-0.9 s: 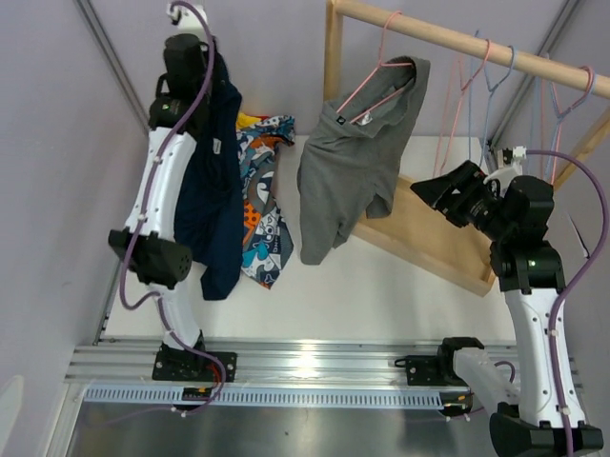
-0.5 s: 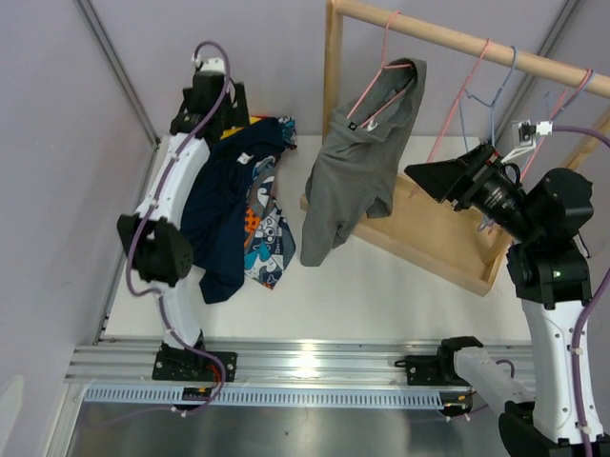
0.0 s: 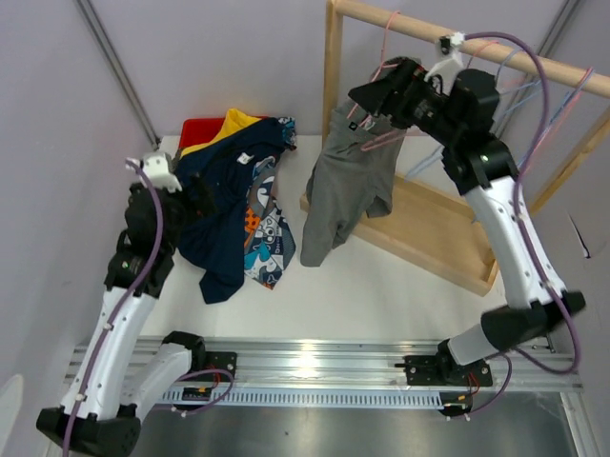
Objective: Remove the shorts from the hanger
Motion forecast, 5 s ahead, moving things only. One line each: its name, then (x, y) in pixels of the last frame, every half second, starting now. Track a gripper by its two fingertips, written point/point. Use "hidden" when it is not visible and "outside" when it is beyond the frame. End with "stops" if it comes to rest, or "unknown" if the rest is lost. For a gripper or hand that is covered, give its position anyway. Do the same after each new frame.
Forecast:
grey shorts: (356, 162) (356, 159) (355, 159) (347, 152) (347, 156) (350, 178) (355, 204) (346, 226) (248, 230) (205, 174) (216, 173)
pink wire hanger: (378, 84) (375, 81) (370, 82) (362, 79) (362, 79) (371, 96) (377, 148) (402, 159) (408, 116) (400, 113) (400, 110)
robot's left gripper: (174, 195)/(211, 188) (181, 212)/(217, 206) (198, 199)/(235, 200) (290, 167)/(321, 187) (330, 181)/(356, 204) (351, 220)/(351, 220) (338, 268)/(338, 268) (344, 202)/(344, 202) (230, 196)/(231, 196) (179, 105)/(179, 105) (192, 66)/(192, 66)
robot's right gripper: (351, 92)/(372, 102) (342, 94)/(350, 97) (343, 105)/(343, 105) (329, 99)/(330, 99) (331, 97)/(332, 97) (339, 101)/(340, 101) (359, 119)/(359, 119) (366, 190)/(366, 190) (388, 96)/(389, 96) (371, 108)/(372, 108) (377, 113)/(377, 113)

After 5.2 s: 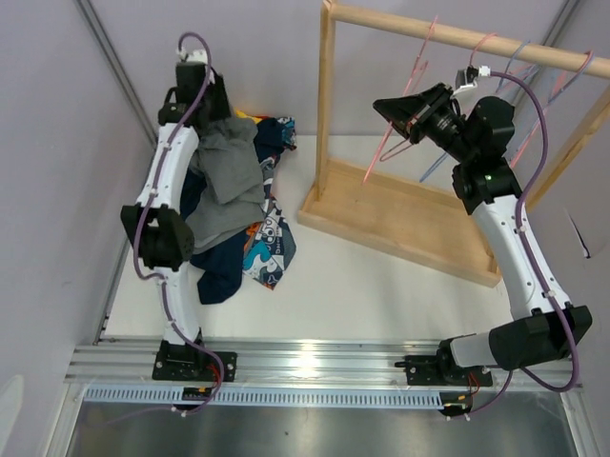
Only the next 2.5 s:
pink wire hanger: (400, 108) (400, 104) (412, 110) (421, 109) (429, 105) (429, 107)
robot's left gripper: (206, 112)/(226, 110) (209, 149)/(239, 143) (179, 115)/(218, 107) (168, 184)/(207, 180) (183, 228)/(218, 224) (171, 225)/(207, 220)
robot's right gripper: (377, 103)/(377, 103) (382, 88)/(382, 89) (383, 100)/(386, 124) (414, 183)/(436, 195) (434, 232)/(469, 238) (460, 251)/(495, 261)

